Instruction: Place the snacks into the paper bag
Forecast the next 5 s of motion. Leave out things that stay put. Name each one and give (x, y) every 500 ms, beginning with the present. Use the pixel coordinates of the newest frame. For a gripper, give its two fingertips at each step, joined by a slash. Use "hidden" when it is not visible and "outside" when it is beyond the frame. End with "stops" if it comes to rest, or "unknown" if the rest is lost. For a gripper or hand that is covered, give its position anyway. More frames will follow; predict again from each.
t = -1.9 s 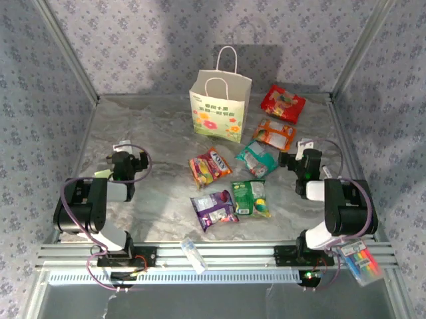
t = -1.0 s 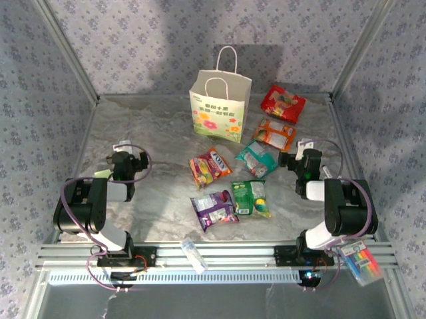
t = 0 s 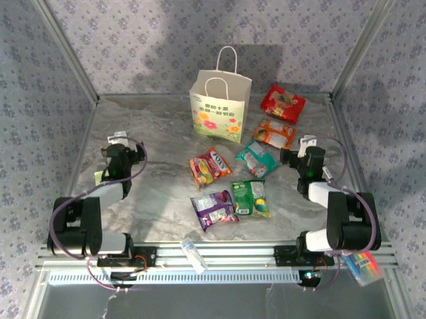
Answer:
paper bag with flower print: (220, 105) (220, 105) (220, 105) (220, 105) (220, 105) (220, 105) (221, 105) (220, 107) (211, 102) (203, 102) (195, 104)
robot's left gripper: (113, 147)/(137, 143) (133, 116)/(157, 118) (159, 106)/(179, 111) (176, 79)/(191, 83) (179, 81)/(192, 83) (183, 82)/(195, 84) (185, 81)/(196, 83) (189, 86)/(195, 86) (182, 86)/(185, 85) (173, 83)/(174, 83) (162, 85)/(166, 84)
robot's right gripper: (286, 148)/(309, 149) (287, 129)/(312, 130) (280, 124)/(307, 122) (272, 128)/(298, 123) (262, 134)/(288, 126) (259, 135)/(285, 125) (255, 137)/(280, 127) (249, 140)/(274, 129) (246, 141)/(270, 129) stops

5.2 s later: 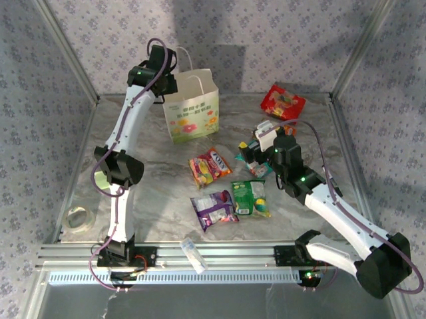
paper bag with flower print: (192, 105) (191, 105) (189, 105) (188, 106) (188, 106) (184, 109) (169, 125) (163, 135) (161, 142) stops
robot's left gripper: (160, 87)/(167, 86) (158, 92)/(166, 91) (151, 89)/(161, 88) (152, 95)/(163, 93) (154, 99)/(162, 98) (152, 103)/(152, 103) (138, 115)/(138, 115) (133, 139)/(135, 139) (134, 151)/(146, 148) (117, 144)/(134, 140) (115, 131)/(133, 129)
robot's right gripper: (243, 143)/(268, 130) (242, 144)/(266, 131) (241, 145)/(264, 132) (240, 146)/(263, 132) (239, 147)/(262, 133) (238, 148)/(261, 133) (235, 149)/(258, 134) (232, 151)/(254, 135) (229, 154)/(250, 137) (227, 152)/(249, 136) (221, 150)/(243, 133)

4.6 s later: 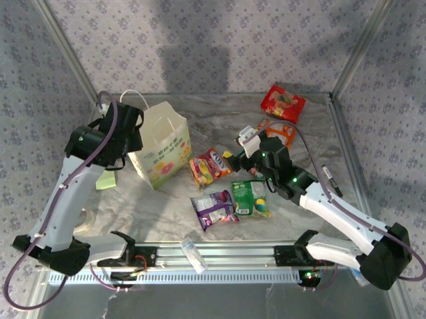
robot's left gripper: (115, 141)/(132, 137) (117, 129)/(135, 128) (119, 127)/(137, 127) (130, 125)/(136, 125) (134, 128)/(134, 128) (134, 130)/(134, 130) (134, 136)/(136, 136) (130, 138)/(138, 137) (126, 137)/(139, 134) (122, 132)/(136, 129) (120, 123)/(131, 118)
robot's right gripper: (227, 152)/(248, 135) (220, 149)/(241, 132) (217, 149)/(238, 132) stops

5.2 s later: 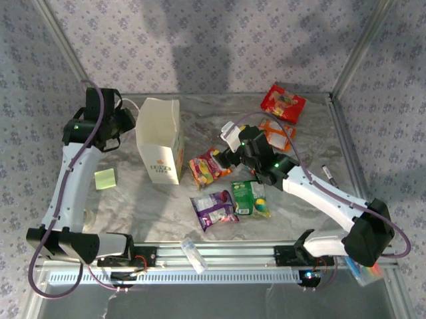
purple candy packet: (214, 209) (214, 209) (214, 209) (214, 209) (214, 209) (214, 209) (214, 209) (214, 209) (215, 209) (214, 202) (214, 195)
robot's left gripper: (119, 123)/(128, 119) (123, 120)/(126, 118) (127, 122)/(127, 122) (129, 125)/(129, 125) (130, 125)/(130, 125) (130, 125)/(130, 125) (132, 126)/(132, 126) (131, 126)/(131, 126) stops
robot's right gripper: (217, 151)/(237, 133) (218, 151)/(238, 134) (221, 166)/(241, 152) (217, 199)/(235, 185) (219, 218)/(233, 198) (201, 211)/(215, 191) (192, 216)/(208, 198) (194, 220)/(210, 201) (199, 216)/(212, 202) (205, 210)/(210, 204) (206, 201)/(209, 198)

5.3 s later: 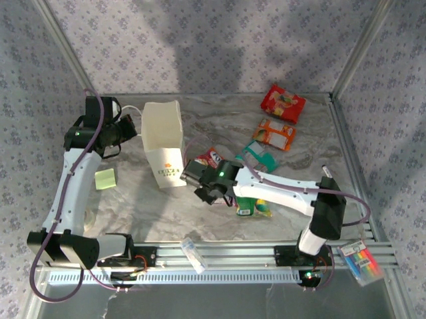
purple candy packet: (213, 190) (208, 164) (199, 136) (166, 120) (142, 104) (147, 108) (151, 111) hidden hidden hidden hidden
robot's right gripper: (208, 190)/(211, 187) (213, 165)/(216, 162) (198, 139)/(201, 135) (169, 127)/(172, 122) (146, 108)/(149, 104) (145, 98)/(148, 95) (150, 109)/(154, 107) (153, 117)/(157, 116) (153, 119)/(156, 117) (163, 124)/(174, 117) (177, 129)/(192, 120)

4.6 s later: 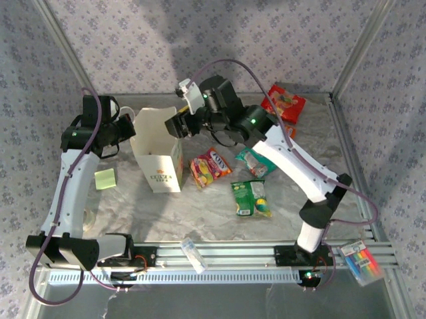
robot's right gripper: (167, 123)/(180, 114) (181, 134)/(197, 125) (204, 140)/(222, 132) (214, 147)/(231, 143) (213, 156)/(230, 153) (213, 163)/(231, 161) (213, 166)/(231, 163) (213, 169)/(230, 166) (211, 169)/(224, 167) (214, 168)/(222, 167) (217, 167)/(222, 166)

